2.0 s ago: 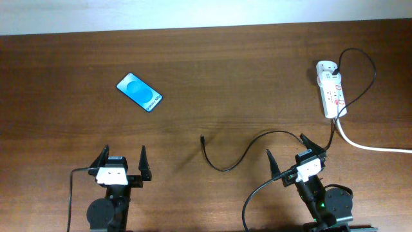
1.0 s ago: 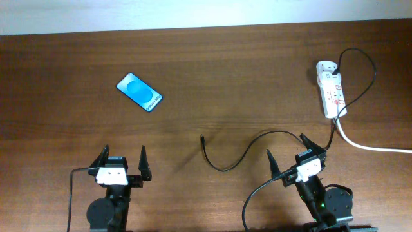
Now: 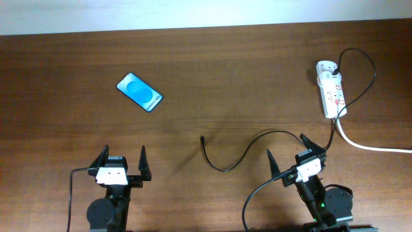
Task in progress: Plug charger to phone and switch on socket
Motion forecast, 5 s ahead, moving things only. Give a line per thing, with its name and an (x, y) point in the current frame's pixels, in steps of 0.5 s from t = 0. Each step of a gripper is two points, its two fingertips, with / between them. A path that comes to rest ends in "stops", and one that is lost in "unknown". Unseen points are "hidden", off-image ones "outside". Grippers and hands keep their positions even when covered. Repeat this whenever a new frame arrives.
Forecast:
blue-screen smartphone: (139, 92) (139, 92) (139, 92) (139, 92) (139, 92) (139, 93) (138, 94) (142, 93) (166, 94) (193, 107) (179, 105)
robot's left gripper: (108, 148)/(142, 147) (104, 146)/(140, 145) (138, 118)/(163, 106) (132, 90)/(152, 68) (132, 99)/(152, 82) (128, 102)/(148, 86) (131, 101)/(146, 88) (131, 101)/(147, 88) (158, 96)/(173, 80) (193, 118)/(211, 98) (178, 111)/(193, 89)

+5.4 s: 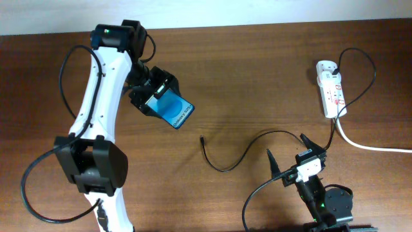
blue-screen smartphone: (167, 104) (164, 97) (178, 93) (180, 94) (208, 80) (201, 74) (184, 71) (180, 76) (175, 80) (169, 81) (157, 87)
robot's left gripper: (166, 115)/(182, 94) (154, 103)/(171, 85) (173, 101)/(187, 81) (175, 103)/(188, 81) (153, 101)/(170, 73) (148, 129)/(170, 122) (163, 77)/(174, 75) (167, 74)/(174, 66) (168, 72)/(169, 66) (168, 71)/(166, 67) (155, 82)/(155, 82)
robot's right gripper: (269, 149)/(300, 135) (253, 160)/(265, 149) (198, 117)/(215, 108) (180, 89)/(198, 90) (193, 92)/(194, 92) (206, 84)/(206, 84) (192, 68)/(192, 68) (185, 77)/(185, 77) (179, 77)/(179, 77) (176, 79)/(176, 79) (214, 83)/(224, 92)

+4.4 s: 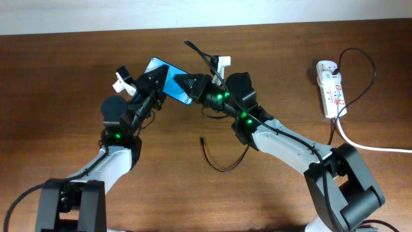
blue-screen smartphone: (171, 81) (158, 85) (151, 94) (149, 90) (147, 87) (168, 81) (191, 75) (191, 75) (191, 75) (191, 72) (191, 78)
black charger cable plug: (202, 139) (202, 139) (202, 139) hidden hidden hidden (207, 115) (198, 101) (198, 100) (197, 99) (196, 107)
robot's left gripper: (168, 71)/(167, 67) (160, 74)/(160, 74) (157, 86)/(157, 85) (153, 74)/(153, 74) (152, 75)/(152, 75) (174, 78)/(174, 78) (197, 66)/(197, 66) (197, 66)/(197, 66) (197, 66)/(197, 66) (197, 62)/(197, 62) (204, 63)/(204, 63)
robot's right gripper: (176, 79)/(176, 79) (202, 71)/(210, 77) (229, 118)/(250, 118) (201, 139)/(214, 132) (201, 143)/(205, 142) (223, 117)/(224, 117) (210, 119)/(210, 119) (201, 105)/(201, 105) (200, 103)/(201, 103) (200, 101)/(200, 101) (198, 94)/(204, 101)

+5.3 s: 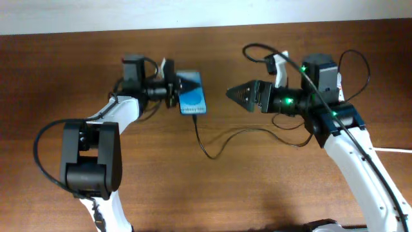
blue-screen smartphone: (191, 93) (197, 103) (204, 113) stops
black charger cable plug: (194, 119) (197, 129) (200, 139) stops
robot's left gripper: (199, 83)/(199, 83) (202, 98)/(202, 98) (162, 106)/(186, 102) (127, 148)/(162, 160) (125, 154)/(161, 166) stops
robot's right gripper: (228, 92)/(244, 93) (231, 97)/(249, 95) (255, 99)/(280, 102) (308, 74)/(338, 79) (313, 80)/(341, 83) (310, 83)/(337, 85) (310, 85)/(336, 87) (309, 84)/(336, 86) (308, 85)/(335, 87) (307, 85)/(335, 86) (310, 81)/(338, 83)

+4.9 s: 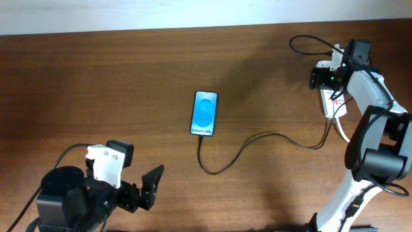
robot's right gripper: (310, 80)/(338, 82) (309, 84)/(336, 86) (309, 82)/(336, 85) (309, 82)/(335, 86) (310, 83)/(336, 88) (308, 82)/(335, 87) (301, 83)/(329, 88) (259, 146)/(289, 130) (281, 127)/(318, 110) (274, 143)/(308, 129) (269, 148)/(300, 136)

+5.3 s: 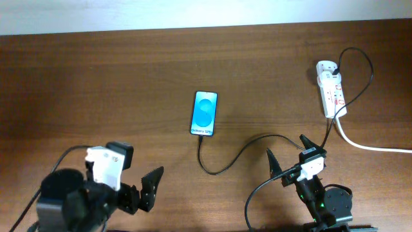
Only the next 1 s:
robot's left gripper: (125, 155)/(161, 167) (100, 142)/(140, 147) (118, 146)/(151, 149)

